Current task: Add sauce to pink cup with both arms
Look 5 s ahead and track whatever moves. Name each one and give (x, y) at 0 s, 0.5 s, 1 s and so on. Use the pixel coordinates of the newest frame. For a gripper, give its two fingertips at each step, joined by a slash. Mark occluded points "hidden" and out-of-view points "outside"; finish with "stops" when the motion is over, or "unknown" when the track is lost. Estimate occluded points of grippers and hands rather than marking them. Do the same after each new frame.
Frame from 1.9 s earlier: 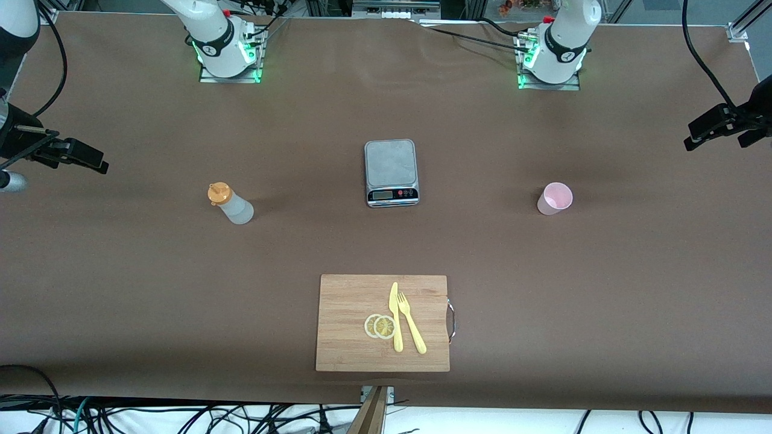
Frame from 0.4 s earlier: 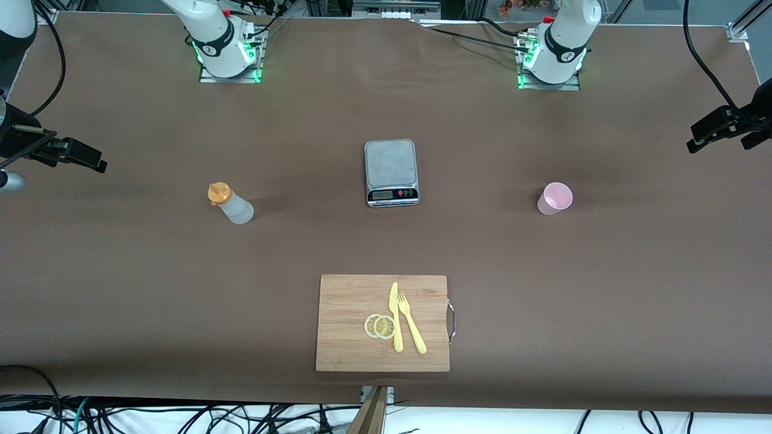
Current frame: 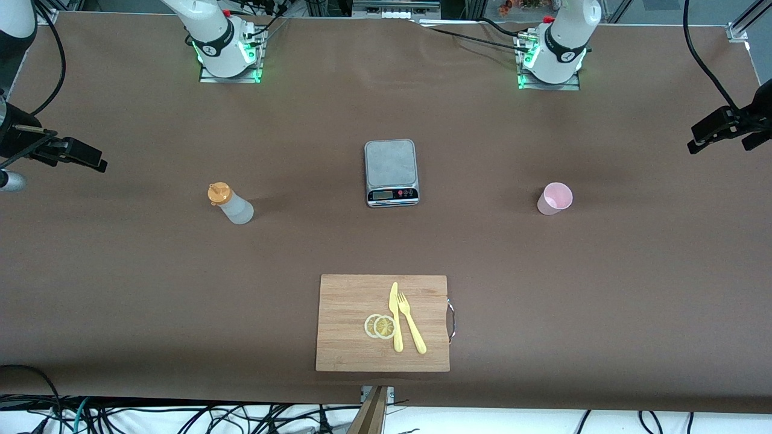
robot's left gripper: (692, 149)/(742, 145) (693, 150)/(743, 146) (693, 150)/(743, 147) (674, 174)/(720, 171) (626, 203)/(664, 200) (595, 201)/(628, 199) (574, 201)/(606, 200) (565, 200)/(596, 200) (559, 198)/(589, 199) (557, 198)/(580, 199) (560, 198)/(561, 198)

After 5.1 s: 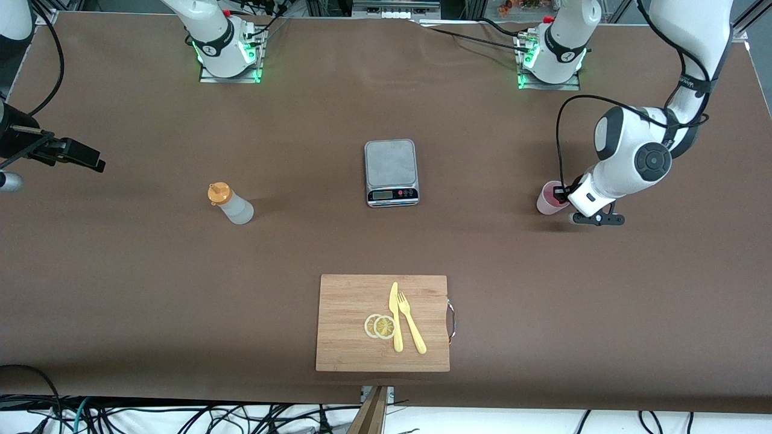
pink cup: (554, 198) (508, 185) (459, 169) (409, 152) (391, 149) stops
robot's left gripper: (561, 200)/(562, 200) (530, 193)/(532, 194) (444, 155)/(445, 155) (406, 148)/(407, 148) (402, 153)/(404, 153) (398, 153)/(402, 154) (392, 159)/(417, 161) (389, 154)/(420, 156) (399, 149)/(431, 150) (447, 168)/(482, 163) (530, 178)/(567, 169)
robot's right gripper: (56, 161)/(100, 168) (56, 161)/(101, 168) (56, 161)/(101, 168) (57, 161)/(101, 168) (58, 162)/(102, 168) (58, 162)/(103, 168) (70, 163)/(115, 168) (71, 163)/(116, 167) (72, 146)/(118, 148) (68, 144)/(113, 133) (101, 151)/(128, 127)

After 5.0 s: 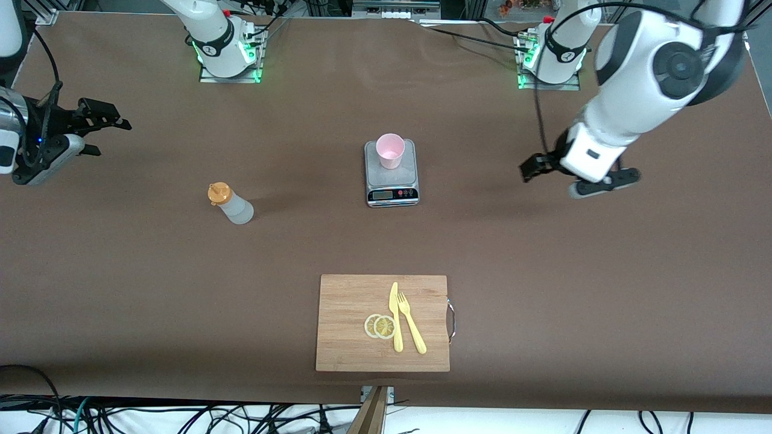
sauce bottle with orange cap: (232, 204) (232, 204) (232, 204) (232, 204) (232, 204) (232, 204) (232, 204) (232, 204) (233, 203) (234, 204) (246, 213)
robot's left gripper: (525, 177)/(561, 169) (629, 171)/(669, 166) (656, 167)/(697, 162) (651, 150)/(695, 145) (654, 143)/(699, 137) stops
robot's right gripper: (98, 151)/(127, 127) (130, 175)/(144, 143) (161, 187)/(165, 152) (183, 192)/(184, 159) (199, 208)/(203, 177) (209, 212)/(214, 182) (220, 216)/(224, 186) (226, 217)/(230, 189) (239, 211)/(240, 193) (240, 210)/(241, 197) (254, 220)/(252, 206)

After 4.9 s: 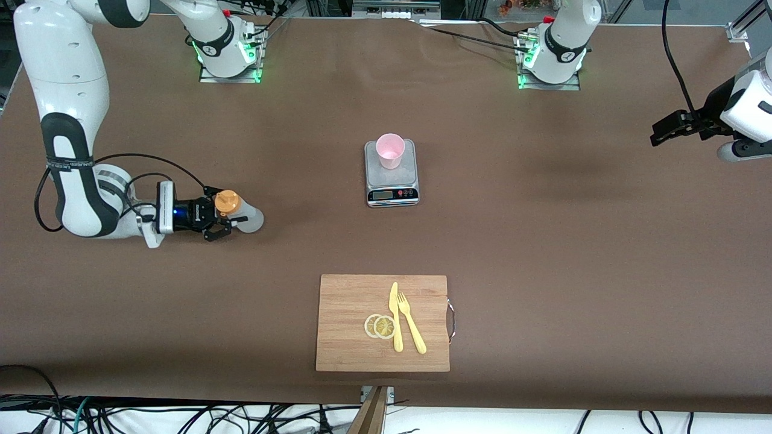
sauce bottle with orange cap: (240, 212) (270, 214) (286, 198) (315, 188) (327, 177) (329, 168) (336, 159) (339, 154) (341, 148) (342, 140) (344, 131)
robot's right gripper: (248, 217)/(247, 203) (281, 220)/(279, 207) (291, 205)/(288, 191) (316, 196)/(314, 183) (326, 180)/(324, 167) (326, 174)/(325, 162) (335, 166)/(334, 153) (336, 163)/(335, 150) (336, 160)/(336, 148) (339, 150)/(340, 139) (339, 140)/(340, 130)

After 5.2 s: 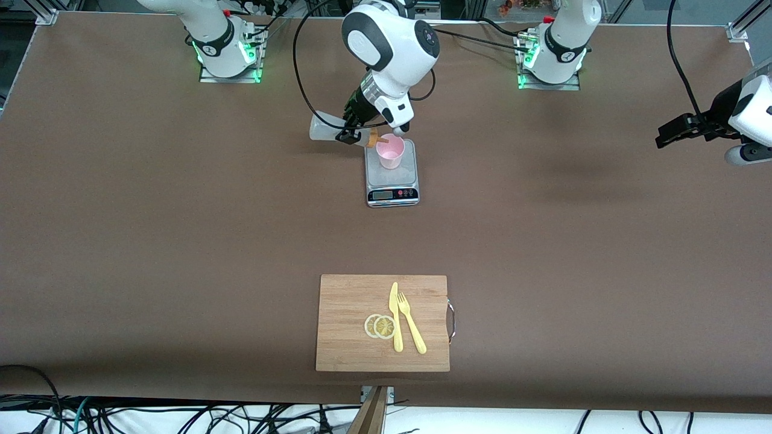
sauce bottle with orange cap: (344, 131) (342, 130) (340, 132) (337, 135) (333, 138) (328, 151) (323, 164) (294, 182) (267, 194) (246, 198) (228, 197)
robot's right gripper: (338, 140)/(339, 130) (337, 140)/(338, 129) (337, 139)/(338, 129) (335, 141)/(337, 130) (327, 146)/(330, 135) (339, 154)/(343, 142) (319, 172)/(322, 159) (295, 189)/(297, 175) (266, 201)/(266, 187) (256, 202)/(254, 189) (237, 200)/(234, 187)

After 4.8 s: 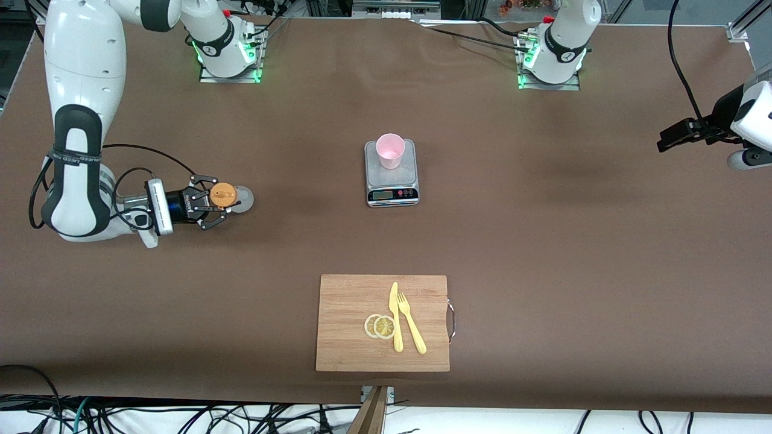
sauce bottle with orange cap: (233, 198) (220, 197) (216, 197) (203, 197) stops
robot's right gripper: (242, 201)/(239, 188) (230, 200)/(227, 188) (225, 200)/(223, 188) (211, 201)/(210, 189) (208, 201)/(206, 190) (205, 206)/(201, 184) (182, 209)/(175, 177) (157, 211)/(147, 175) (127, 207)/(127, 168) (117, 201)/(128, 162) (110, 196)/(130, 160)

